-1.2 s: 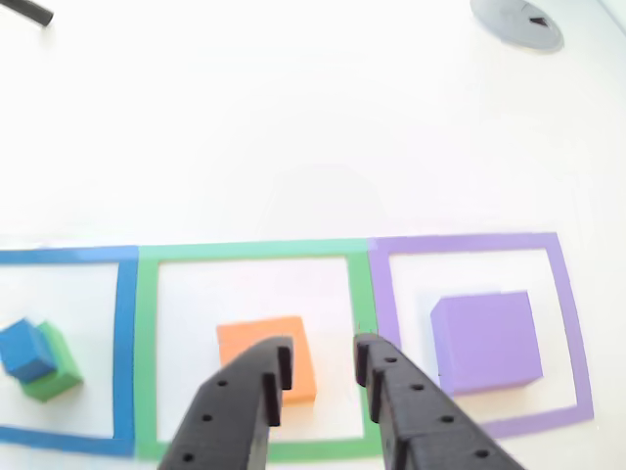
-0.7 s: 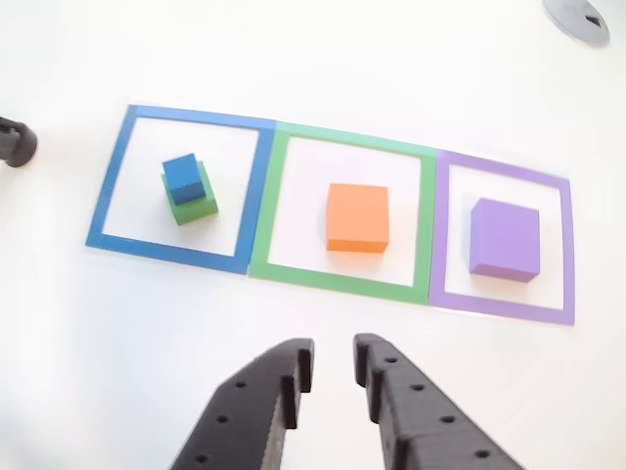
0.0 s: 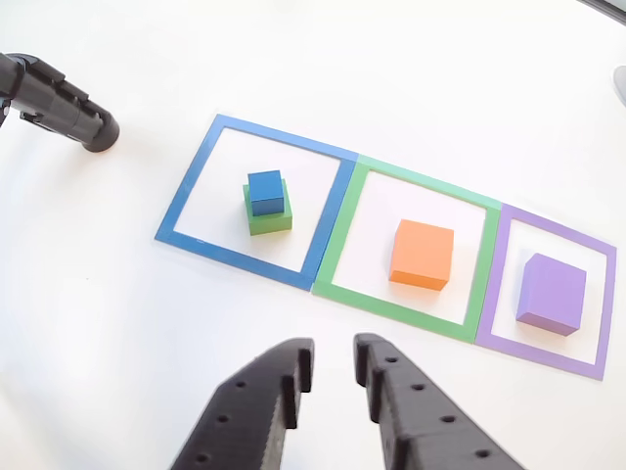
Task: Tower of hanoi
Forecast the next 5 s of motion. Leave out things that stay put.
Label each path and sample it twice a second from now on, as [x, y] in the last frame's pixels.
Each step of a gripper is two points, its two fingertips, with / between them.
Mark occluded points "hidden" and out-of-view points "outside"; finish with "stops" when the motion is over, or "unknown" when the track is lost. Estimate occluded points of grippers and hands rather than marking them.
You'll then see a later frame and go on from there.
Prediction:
small blue cube: [266, 193] [247, 165] [192, 328] [189, 408] [183, 394] [220, 389] [259, 382] [286, 366] [302, 367] [307, 367] [308, 366]
black robot gripper: [305, 346]/[363, 341] [120, 348]/[363, 341] [51, 361]/[363, 341] [46, 362]/[363, 341] [47, 362]/[363, 341] [50, 361]/[363, 341] [77, 356]/[363, 341] [139, 346]/[363, 341] [224, 342]/[365, 341] [244, 342]/[367, 341] [246, 342]/[368, 341]

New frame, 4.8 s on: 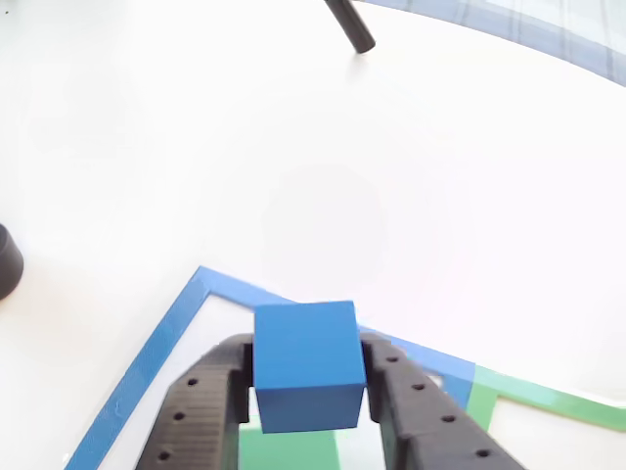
small blue cube: [308, 366] [308, 366] [308, 366] [308, 366] [308, 366] [308, 366] [308, 366] [308, 366] [307, 369] [330, 358] [394, 321]
black robot gripper: [246, 342]/[368, 341] [246, 342]/[368, 341] [246, 342]/[368, 341] [246, 342]/[368, 341] [246, 342]/[368, 341] [246, 342]/[368, 341] [246, 342]/[368, 341] [246, 342]/[368, 341] [202, 343]/[367, 341] [163, 346]/[365, 341] [228, 346]/[364, 341]

